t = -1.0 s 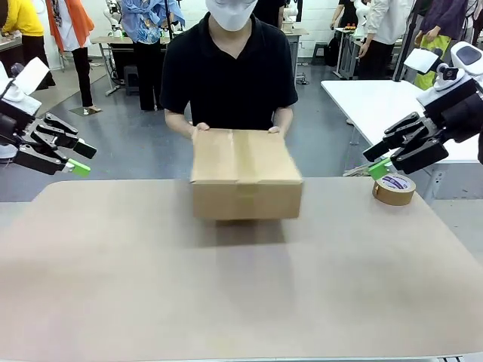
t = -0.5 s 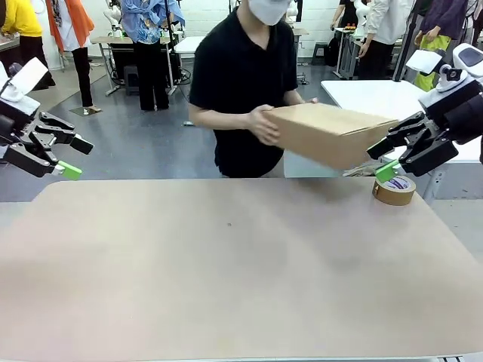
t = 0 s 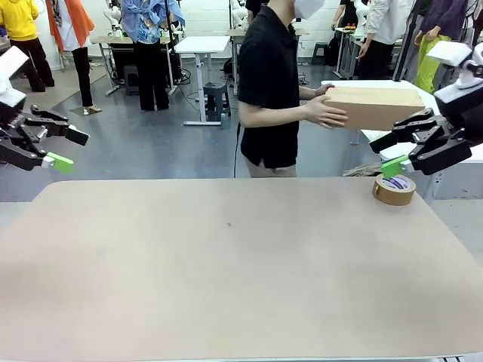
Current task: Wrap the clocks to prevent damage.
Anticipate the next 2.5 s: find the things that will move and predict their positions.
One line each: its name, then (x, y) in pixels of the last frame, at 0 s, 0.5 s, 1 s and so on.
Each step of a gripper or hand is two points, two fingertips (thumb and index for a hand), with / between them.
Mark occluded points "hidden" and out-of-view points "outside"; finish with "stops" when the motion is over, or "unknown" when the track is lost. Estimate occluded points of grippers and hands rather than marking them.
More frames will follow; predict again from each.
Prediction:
taped cardboard box: (373, 108) (401, 112) (429, 116) stops
hand on the left: (331, 97)/(346, 112) (369, 102)/(384, 117) (407, 106)/(422, 121) (400, 112)/(417, 125) (397, 114)/(415, 126) (397, 115)/(415, 126)
hand on the right: (334, 86)/(340, 94) (361, 89)/(366, 98) (387, 93)/(392, 102) (381, 97)/(388, 107) stops
robot's left gripper: (73, 167)/(89, 141) (56, 177)/(74, 153) stops
robot's right gripper: (372, 149)/(382, 170) (389, 152)/(406, 173) stops

